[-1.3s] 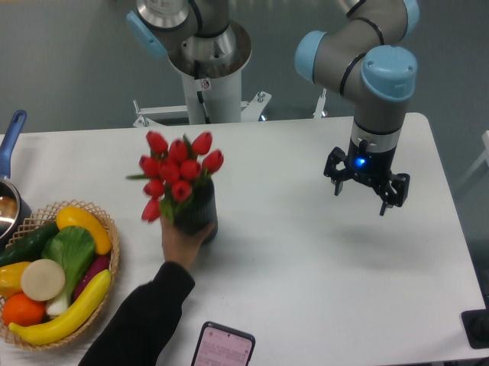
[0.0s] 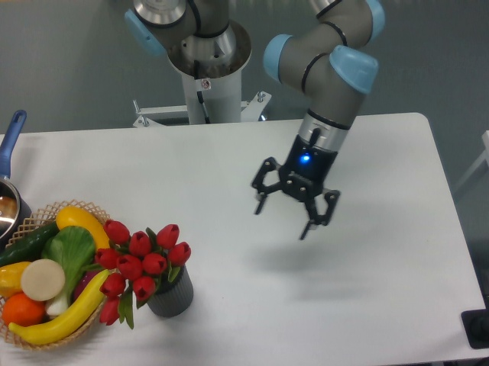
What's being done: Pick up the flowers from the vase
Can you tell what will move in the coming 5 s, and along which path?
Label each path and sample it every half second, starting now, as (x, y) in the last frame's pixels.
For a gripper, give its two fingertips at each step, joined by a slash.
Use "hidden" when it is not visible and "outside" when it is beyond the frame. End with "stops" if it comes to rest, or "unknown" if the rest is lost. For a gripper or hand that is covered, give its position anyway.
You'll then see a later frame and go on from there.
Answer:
red tulip bouquet: (141, 268) (141, 268) (141, 268) (138, 267) (130, 266) (126, 268) (123, 256) (118, 233) (188, 188) (275, 205) (363, 229)
gripper: (299, 238)/(258, 215) (237, 250)/(199, 216) (184, 267)/(153, 227) (161, 278)/(133, 236) (141, 271)/(137, 265) (145, 275)/(142, 271) (141, 266)/(137, 261) (129, 247)/(126, 242) (188, 206)/(184, 201) (309, 205)/(303, 201) (384, 232)/(378, 230)

